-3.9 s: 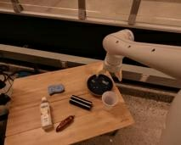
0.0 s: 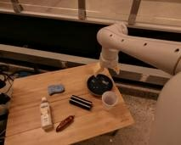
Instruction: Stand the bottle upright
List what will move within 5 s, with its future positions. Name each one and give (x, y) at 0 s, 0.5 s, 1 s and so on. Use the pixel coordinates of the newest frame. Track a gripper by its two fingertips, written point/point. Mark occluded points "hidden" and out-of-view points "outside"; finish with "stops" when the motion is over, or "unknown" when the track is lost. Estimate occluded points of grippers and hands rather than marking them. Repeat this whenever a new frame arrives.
robot's right gripper: (97, 76)/(117, 73) (95, 76)/(115, 73) (78, 77)/(99, 75) (71, 80)/(92, 77) (69, 80)/(89, 76) (52, 93)/(72, 86) (44, 97)/(66, 90) (47, 95)/(68, 88) (47, 95)/(68, 89) (46, 95)/(67, 88) (34, 99)/(54, 91)

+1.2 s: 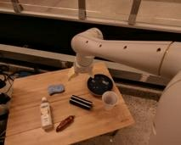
robot's right gripper: (71, 80)/(92, 77) (73, 79)/(93, 75) (63, 85)/(83, 80) (46, 96)/(67, 89) (48, 95)/(69, 89) (46, 97)/(67, 90) (49, 95)/(69, 88) (41, 96)/(62, 89) (32, 98)/(53, 91) (37, 100)/(57, 92) (36, 100)/(56, 92)

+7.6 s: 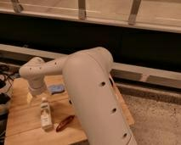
robot's right gripper: (30, 106)/(49, 95) (30, 104)/(50, 96) (33, 106)/(48, 98) (28, 108)/(50, 97) (28, 110)/(49, 99) (31, 110)/(48, 102) (37, 109)/(43, 106) (40, 107)/(41, 106) (40, 106)/(42, 106) stops

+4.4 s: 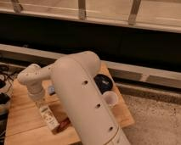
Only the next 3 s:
white plastic bottle: (48, 117) (48, 116) (49, 115) (50, 114) (50, 112) (51, 111) (51, 110)
robot's right gripper: (40, 106)/(41, 105) (40, 106)/(41, 105) (40, 105)/(41, 104) (40, 105)/(41, 104) (40, 104)/(41, 103) (40, 103)/(41, 102) (40, 101)/(41, 100)

